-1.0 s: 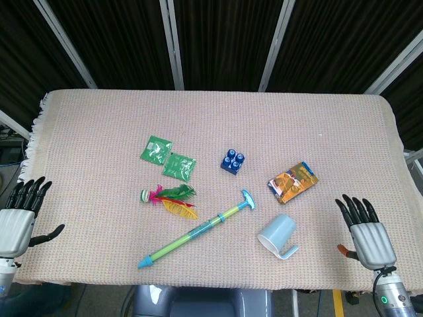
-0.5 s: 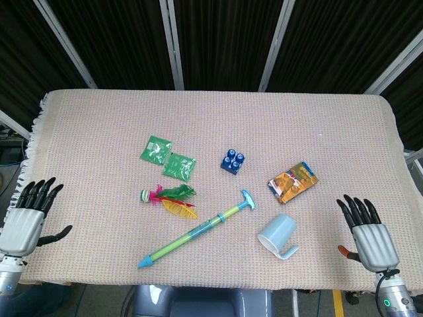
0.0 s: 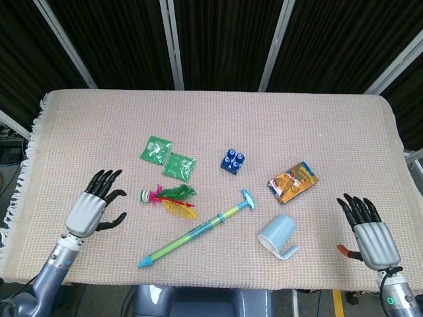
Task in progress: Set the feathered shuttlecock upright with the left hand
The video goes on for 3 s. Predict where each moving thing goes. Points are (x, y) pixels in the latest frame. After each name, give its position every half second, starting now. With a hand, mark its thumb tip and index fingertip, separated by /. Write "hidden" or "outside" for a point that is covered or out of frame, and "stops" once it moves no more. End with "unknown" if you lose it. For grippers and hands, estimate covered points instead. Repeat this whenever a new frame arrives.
colorful feathered shuttlecock: (169, 200) (169, 200) (169, 200) (165, 199) (130, 188) stops
left robot hand: (126, 213)/(126, 194) (174, 212)/(177, 193) (190, 210)/(191, 198) (184, 201)/(184, 194) (130, 204)/(128, 195) (83, 214)/(75, 177) (35, 244)/(20, 199)
right robot hand: (338, 246)/(337, 199) (342, 242)/(343, 195) (344, 241)/(346, 193) (344, 242)/(346, 194) (343, 243)/(345, 195) (336, 246)/(334, 198) (334, 248)/(332, 201)

